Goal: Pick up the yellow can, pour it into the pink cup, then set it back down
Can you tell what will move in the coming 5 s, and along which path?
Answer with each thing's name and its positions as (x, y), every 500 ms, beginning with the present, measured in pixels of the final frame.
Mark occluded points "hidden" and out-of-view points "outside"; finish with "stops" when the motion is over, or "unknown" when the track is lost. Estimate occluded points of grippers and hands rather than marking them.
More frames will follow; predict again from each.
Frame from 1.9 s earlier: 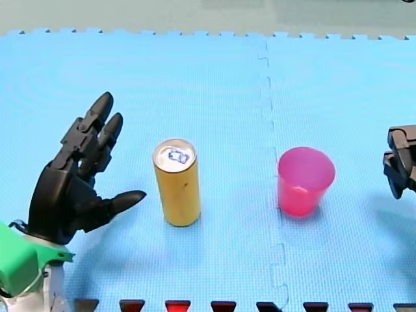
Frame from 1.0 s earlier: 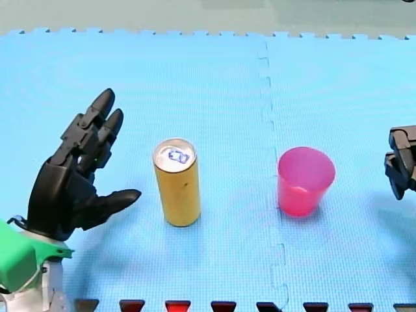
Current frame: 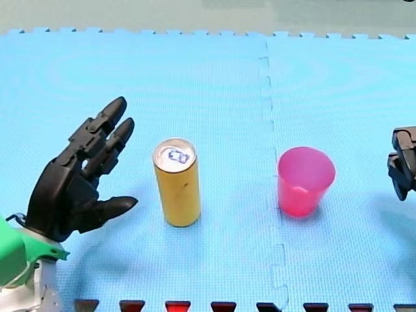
robot's left hand: (132, 156) (144, 171) (153, 181) (164, 183) (166, 183) (163, 182) (160, 181) (171, 183) (188, 185) (191, 184) (196, 179)
robot's right hand: (396, 179) (398, 179) (400, 178) (406, 177) (410, 178) (412, 179) outside outside outside stops

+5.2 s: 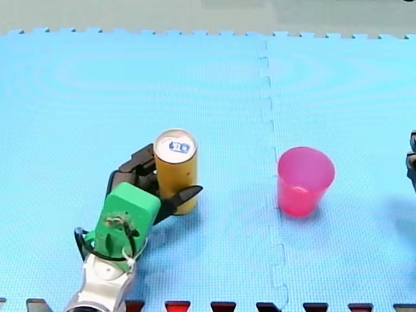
yellow can: (177, 172) (172, 172) (179, 128) (201, 99) (226, 87) (243, 79) (246, 73) (245, 73) (251, 77) (254, 78) (255, 78)
robot's left hand: (191, 175) (187, 174) (195, 121) (210, 102) (232, 83) (240, 77) (235, 75) (230, 75) (236, 77) (239, 77) (241, 78)
robot's right hand: (414, 182) (412, 182) (405, 185) (401, 185) (394, 186) (389, 186) (387, 186) (384, 184) stops

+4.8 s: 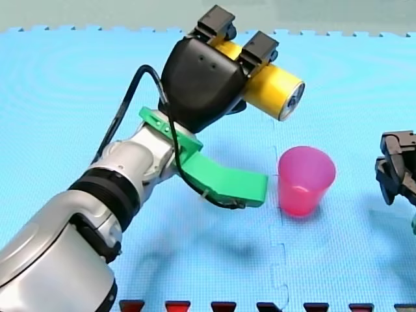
yellow can: (255, 79) (256, 78) (256, 77) (254, 77) (245, 82) (231, 101) (208, 133) (172, 162) (155, 171) (165, 178) (175, 184)
robot's left hand: (240, 78) (241, 78) (241, 76) (238, 76) (233, 80) (233, 108) (230, 142) (181, 167) (172, 174) (182, 181) (189, 187)
robot's right hand: (383, 183) (383, 182) (383, 183) (383, 183) (384, 184) (383, 185) (382, 185) (390, 186) (397, 186) (402, 187) (405, 186)

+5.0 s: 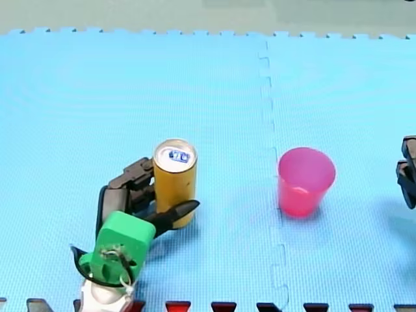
robot's left hand: (189, 187) (194, 191) (196, 197) (178, 189) (174, 188) (170, 179) (162, 177) (138, 190) (123, 184) (119, 169) (117, 156)

